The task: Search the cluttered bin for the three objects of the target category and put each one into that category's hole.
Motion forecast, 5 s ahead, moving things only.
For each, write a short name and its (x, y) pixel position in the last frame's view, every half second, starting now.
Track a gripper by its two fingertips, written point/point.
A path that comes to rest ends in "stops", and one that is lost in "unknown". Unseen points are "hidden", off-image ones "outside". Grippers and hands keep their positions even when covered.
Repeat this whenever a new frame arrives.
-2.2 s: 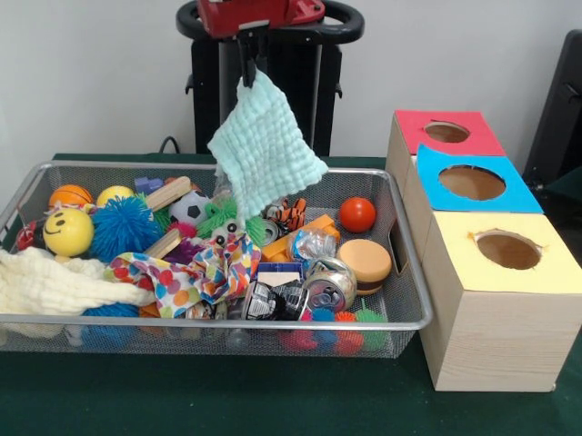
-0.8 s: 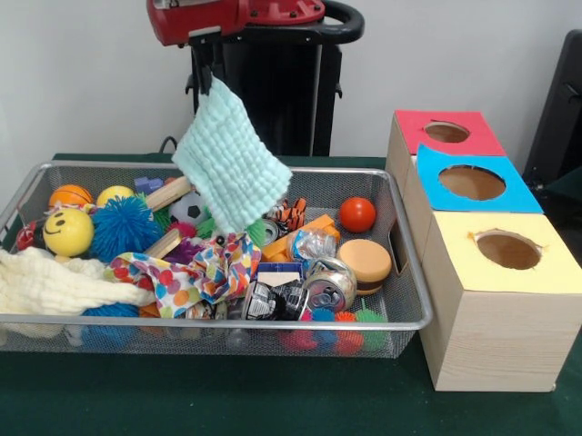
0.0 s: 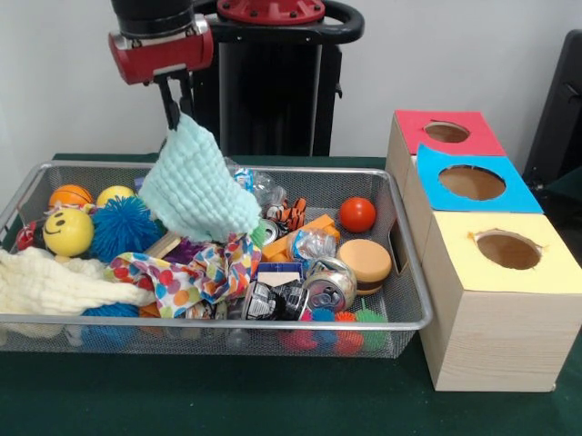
mint green cloth: (198, 186) (213, 198) (238, 201) (265, 193) (273, 181) (289, 167) (336, 155) (362, 153) (358, 155) (355, 161) (360, 168)
gripper: (182, 127)/(182, 127) (205, 156)/(205, 156) (259, 158)/(259, 158) (274, 140)/(274, 140) (266, 124)/(266, 124) (274, 102)/(274, 102) (335, 87)/(335, 87) (364, 85)/(364, 85) (358, 88)/(358, 88) (355, 98)/(355, 98) (362, 106)/(362, 106)

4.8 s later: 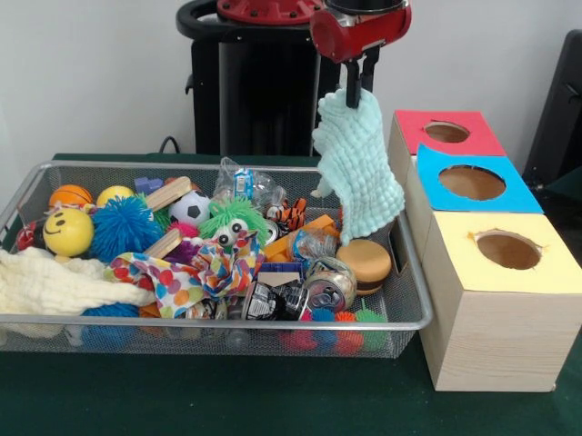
mint green cloth: (357, 166) (363, 172) (361, 170) (335, 159) (320, 147) (324, 144) (360, 143) (379, 138) (387, 143) (392, 155) (371, 177)
gripper: (358, 103)/(358, 103) (364, 111)/(364, 111) (360, 107)/(360, 107) (334, 93)/(334, 93) (316, 80)/(316, 80) (317, 78)/(317, 78) (365, 79)/(365, 79) (385, 72)/(385, 72) (391, 72)/(391, 72) (394, 84)/(394, 84) (371, 105)/(371, 105)

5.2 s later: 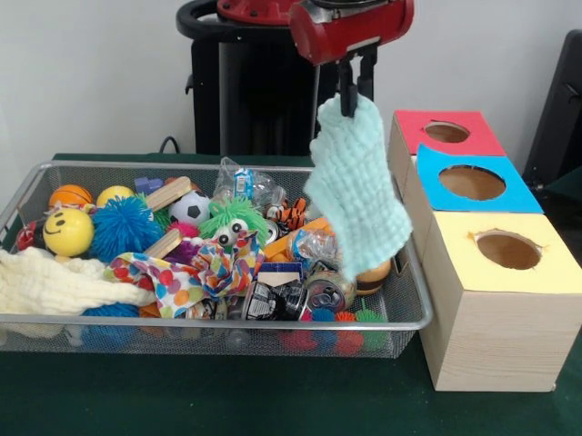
mint green cloth: (356, 188) (349, 198) (362, 202) (368, 204) (366, 208) (364, 209) (358, 230) (346, 291) stops
gripper: (356, 112)/(356, 112) (343, 124)/(343, 124) (362, 126)/(362, 126) (366, 123)/(366, 123) (365, 129)/(365, 129) (362, 130)/(362, 130) (360, 132)/(359, 132) (374, 125)/(338, 141) (372, 126)/(336, 141) (348, 121)/(311, 136) (281, 113)/(243, 126)

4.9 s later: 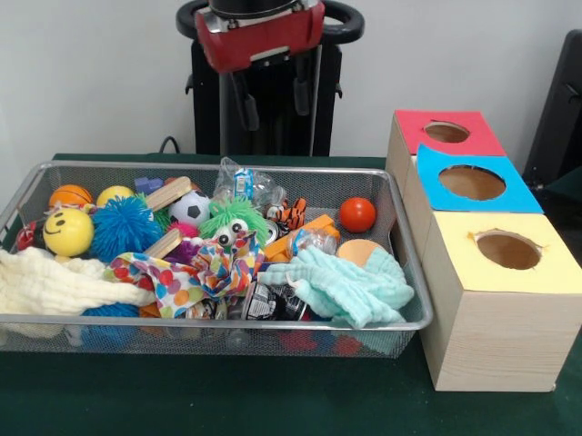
gripper: (292, 114)/(254, 127) (265, 113)/(228, 124) (273, 113)/(239, 124) (253, 133)/(221, 142) (237, 131)/(207, 140) (243, 134)/(215, 143) (262, 137)/(238, 147) (281, 133)/(259, 143) (289, 131)/(268, 142) (293, 131)/(272, 141) (291, 125)/(269, 134)

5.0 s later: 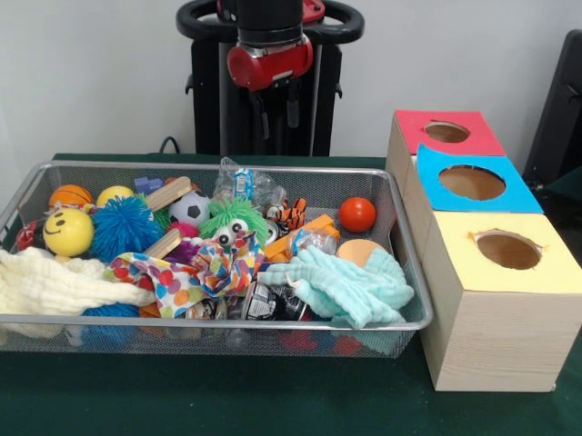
gripper: (291, 125)/(269, 134) (302, 119)/(281, 130) (297, 117)/(275, 127) (295, 121)/(273, 131) (309, 137)/(291, 148) (314, 142)/(298, 154) (312, 142)/(295, 154) (308, 145)/(292, 158) (308, 146)/(292, 158) (301, 146)/(284, 158) (301, 145)/(282, 157)

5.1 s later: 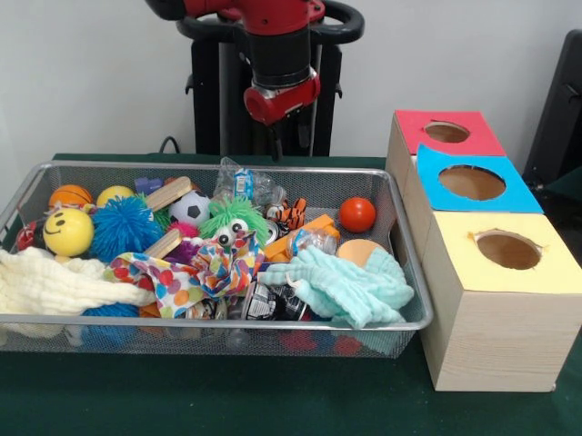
gripper: (302, 146)/(283, 158) (313, 155)/(293, 167) (319, 165)/(298, 176) (317, 170)/(295, 181) (313, 171)/(291, 182) (313, 171)/(291, 182) (313, 171)/(291, 182) (318, 171)/(296, 182) (319, 171)/(297, 182) (303, 171)/(279, 182) (281, 171)/(256, 182)

